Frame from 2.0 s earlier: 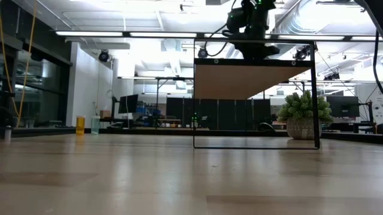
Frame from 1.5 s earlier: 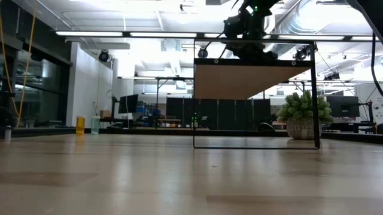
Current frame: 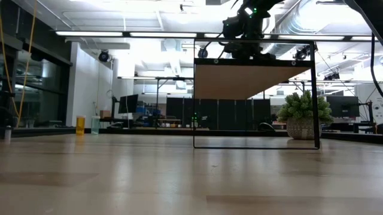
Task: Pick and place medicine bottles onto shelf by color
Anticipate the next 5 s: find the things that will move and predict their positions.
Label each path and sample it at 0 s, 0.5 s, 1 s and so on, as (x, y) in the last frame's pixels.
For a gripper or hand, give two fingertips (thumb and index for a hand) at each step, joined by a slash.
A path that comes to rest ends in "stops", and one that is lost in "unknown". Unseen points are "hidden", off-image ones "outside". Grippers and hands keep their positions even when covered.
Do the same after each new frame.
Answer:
robot's right gripper: (244, 77)/(254, 79) (259, 75)/(268, 77) (252, 80)/(262, 83) (251, 84)/(262, 87) (256, 85)/(262, 86) (254, 54)/(258, 57) (242, 1)/(243, 9) outside outside outside outside

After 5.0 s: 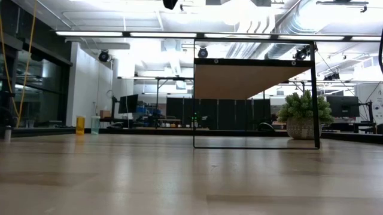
translucent yellow medicine bottle: hidden (217, 2) (223, 5) (224, 6) (221, 5) (220, 5) (225, 11) (229, 32) (229, 51) hidden hidden
robot's left gripper: outside outside outside outside (213, 2)/(213, 2) (214, 3)/(214, 3) (215, 1)/(215, 1) outside outside outside outside
robot's right gripper: outside outside (238, 0)/(239, 6) outside/(231, 4) outside outside outside (228, 19)/(229, 23) (227, 63)/(231, 65) (225, 75)/(230, 76) (225, 76)/(230, 78)

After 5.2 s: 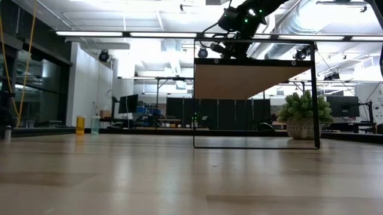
robot's right gripper: (225, 77)/(230, 78) (225, 78)/(233, 80) (219, 71)/(228, 74) (222, 29)/(228, 36) outside outside outside outside outside outside outside

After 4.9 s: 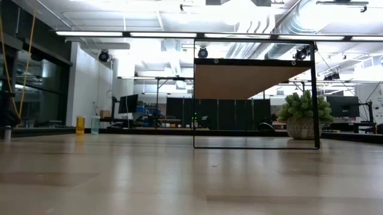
translucent yellow medicine bottle: hidden hidden hidden hidden hidden hidden hidden hidden (58, 19) (96, 18) (159, 17)
robot's left gripper: outside outside outside outside outside outside outside outside outside (125, 6)/outside (160, 16)/(161, 13)

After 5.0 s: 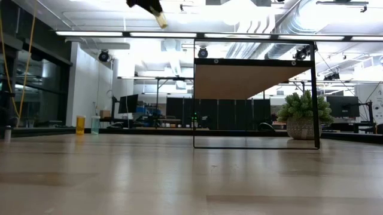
translucent yellow medicine bottle: (159, 17) (186, 32) (187, 32) (188, 32) (193, 28) (197, 22) (199, 18) (200, 17) (197, 21) (206, 30) hidden
robot's left gripper: (160, 16)/(161, 13) (184, 31)/(187, 28) (186, 32)/(189, 28) (187, 30)/(191, 26) (189, 28)/(193, 24) (196, 21)/(199, 16) (200, 14)/(204, 9) (209, 19)/(213, 14) (204, 22)/(208, 18) (211, 32)/(215, 28) (213, 56)/(216, 53)
robot's right gripper: outside outside outside/(241, 6) (237, 5)/(238, 8) (215, 24)/(216, 24) (208, 26)/(208, 26) (207, 24)/(207, 24) (207, 22)/(207, 22) (217, 27)/(217, 27) (231, 24)/(231, 24) (231, 24)/(231, 24)

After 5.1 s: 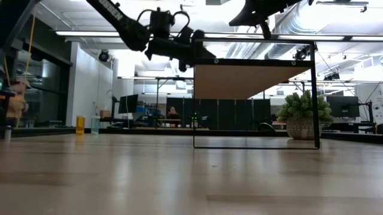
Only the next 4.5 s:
human hand: outside (31, 5)/(3, 38) (32, 7)/(3, 42) (31, 9)/(2, 43) (30, 9)/(1, 41) (28, 11)/(0, 35) (25, 12)/(0, 24) (21, 8)/(0, 16) outside outside
robot's left gripper: (212, 59)/(215, 56) (211, 69)/(213, 67) (211, 73)/(213, 72) (212, 74)/(213, 73) (212, 74)/(214, 73) (212, 74)/(214, 73) (211, 75)/(214, 73) (210, 75)/(214, 73) (210, 75)/(214, 72) (210, 64)/(213, 59)

